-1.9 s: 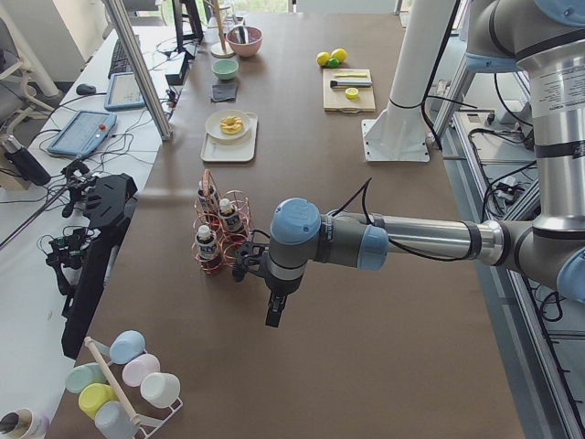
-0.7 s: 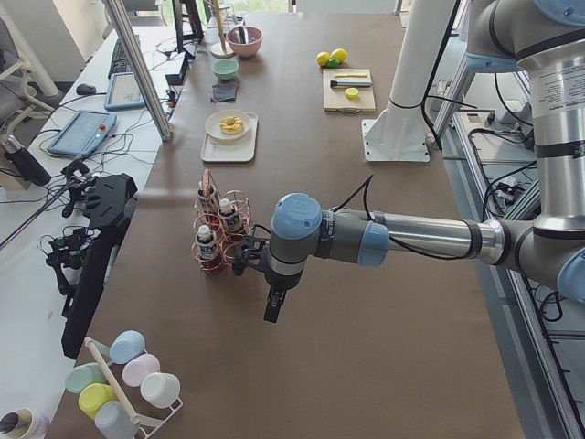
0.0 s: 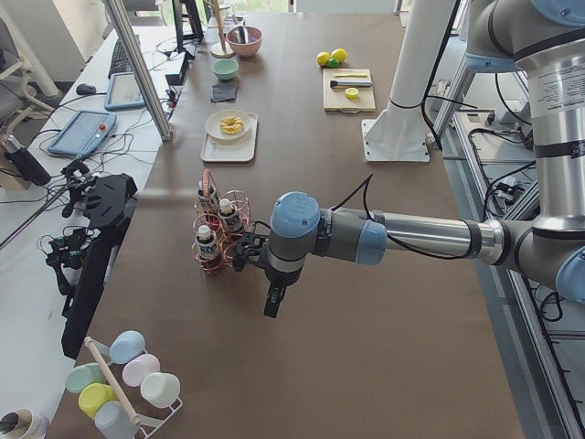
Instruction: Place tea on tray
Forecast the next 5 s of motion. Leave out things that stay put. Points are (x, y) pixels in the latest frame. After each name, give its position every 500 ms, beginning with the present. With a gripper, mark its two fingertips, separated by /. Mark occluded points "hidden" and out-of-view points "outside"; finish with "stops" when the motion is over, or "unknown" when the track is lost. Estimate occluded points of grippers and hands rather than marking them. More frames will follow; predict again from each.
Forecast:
robot's left gripper: (272, 312)/(282, 281) (270, 311)/(281, 279) (269, 310)/(280, 279) (269, 308)/(280, 277) (269, 305)/(279, 274) (260, 270)/(264, 242) (244, 230)/(245, 206) (236, 212)/(237, 192) (229, 218)/(233, 201) (224, 214)/(228, 198) (221, 213)/(224, 199)

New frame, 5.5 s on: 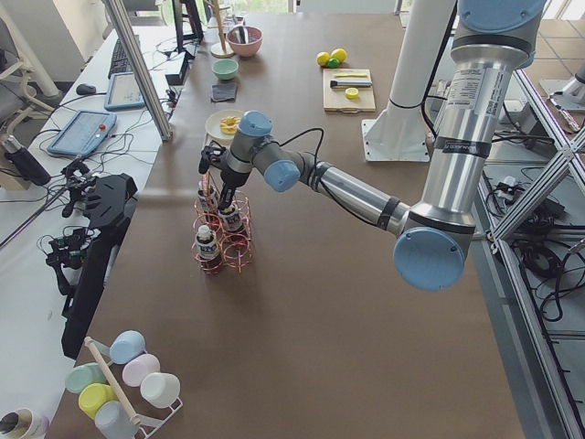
tea bottle with white cap: (232, 221) (238, 203) (243, 185) (253, 165) (273, 141) (292, 120) (306, 119) (308, 121) stops
robot's left gripper: (221, 210)/(222, 202) (221, 202)/(222, 195) (226, 180)/(227, 173) (236, 138)/(237, 131) (262, 111)/(262, 105) (286, 104)/(286, 98) (298, 105)/(298, 100) (300, 106)/(300, 102) (301, 108)/(300, 103) (301, 109)/(301, 103) (301, 107)/(301, 96)

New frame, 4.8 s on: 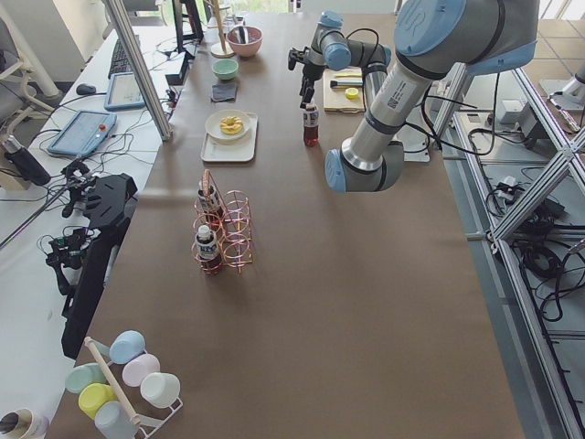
tea bottle with white cap: (312, 123) (312, 123) (312, 123) (312, 123) (312, 123) (311, 123) (311, 123) (311, 123) (298, 117) (275, 104) (251, 109)
robot's left gripper: (302, 109)/(301, 98) (290, 109)/(291, 97) (265, 134)/(269, 121) (251, 160)/(258, 144) (246, 165)/(253, 149) (243, 165)/(251, 150) (243, 165)/(251, 150) (243, 169)/(250, 153) (242, 171)/(250, 154) (247, 192)/(255, 173) (247, 204)/(257, 183)
robot's right gripper: (296, 13)/(290, 7) (289, 11)/(284, 6) (286, 30)/(282, 25) (303, 67)/(299, 60) (313, 95)/(311, 85) (313, 106)/(311, 96) (311, 110)/(310, 102) (310, 109)/(310, 104) (304, 102)/(303, 98) (274, 94)/(275, 90) (236, 106)/(238, 102)

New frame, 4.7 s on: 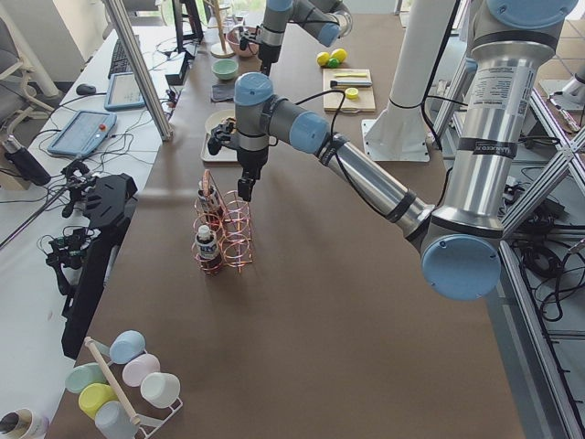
tea bottle with white cap: (266, 99) (241, 116) (225, 128) stops
robot's left gripper: (247, 201)/(256, 181) (248, 205)/(257, 183) (248, 205)/(258, 183) (249, 207)/(259, 184) (249, 207)/(259, 184) (249, 207)/(259, 184) (250, 217)/(260, 194) (251, 247)/(262, 221) (253, 272)/(266, 243) (261, 282)/(271, 251) (279, 305)/(287, 272)
robot's right gripper: (258, 98)/(259, 94) (227, 110)/(229, 105) (220, 116)/(222, 111) (220, 117)/(222, 112) (220, 117)/(222, 112) (219, 117)/(224, 106) (228, 97)/(232, 86) (245, 63)/(245, 53) (269, 25)/(264, 16) (293, 5)/outside (297, 5)/outside

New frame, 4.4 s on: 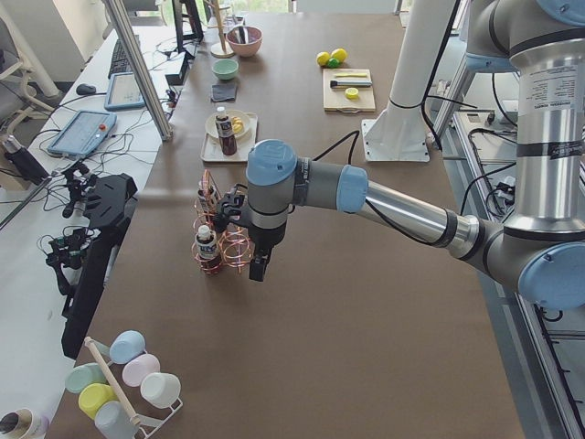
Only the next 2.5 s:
robot's left gripper: (259, 279)/(270, 249) (277, 302)/(285, 270) (282, 317)/(288, 283) stops

